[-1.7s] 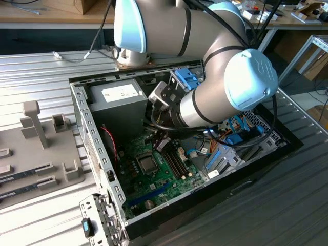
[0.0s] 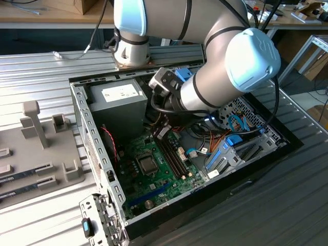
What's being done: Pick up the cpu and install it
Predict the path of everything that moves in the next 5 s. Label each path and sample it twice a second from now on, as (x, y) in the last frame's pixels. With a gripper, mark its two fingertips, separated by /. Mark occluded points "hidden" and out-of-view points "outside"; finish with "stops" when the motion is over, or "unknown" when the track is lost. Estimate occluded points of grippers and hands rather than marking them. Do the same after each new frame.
gripper: (154, 130)/(154, 130) (155, 127)/(155, 127) (153, 125)/(153, 125) (151, 128)/(151, 128) (151, 128)/(150, 128) (149, 129)/(148, 129) (149, 129)/(149, 130) (151, 134)/(151, 135) (154, 142)/(154, 142) (155, 144)/(155, 144) (156, 145)/(156, 145)

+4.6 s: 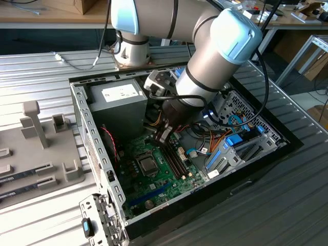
gripper: (155, 144)/(155, 144) (157, 146)/(157, 146) (157, 147)/(157, 148) (157, 149)/(157, 149) (156, 148)/(156, 148) (156, 149)/(156, 149) (157, 152)/(157, 152) (157, 154)/(157, 154) (157, 159)/(157, 159) (158, 161)/(158, 162) (159, 165)/(159, 166)

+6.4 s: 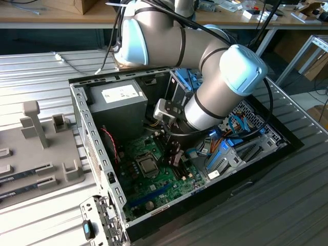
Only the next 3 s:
gripper: (161, 162)/(161, 162) (160, 159)/(160, 159) (159, 159)/(159, 159) (158, 159)/(158, 159) (158, 157)/(158, 157) (158, 154)/(158, 155) (160, 149)/(159, 149)

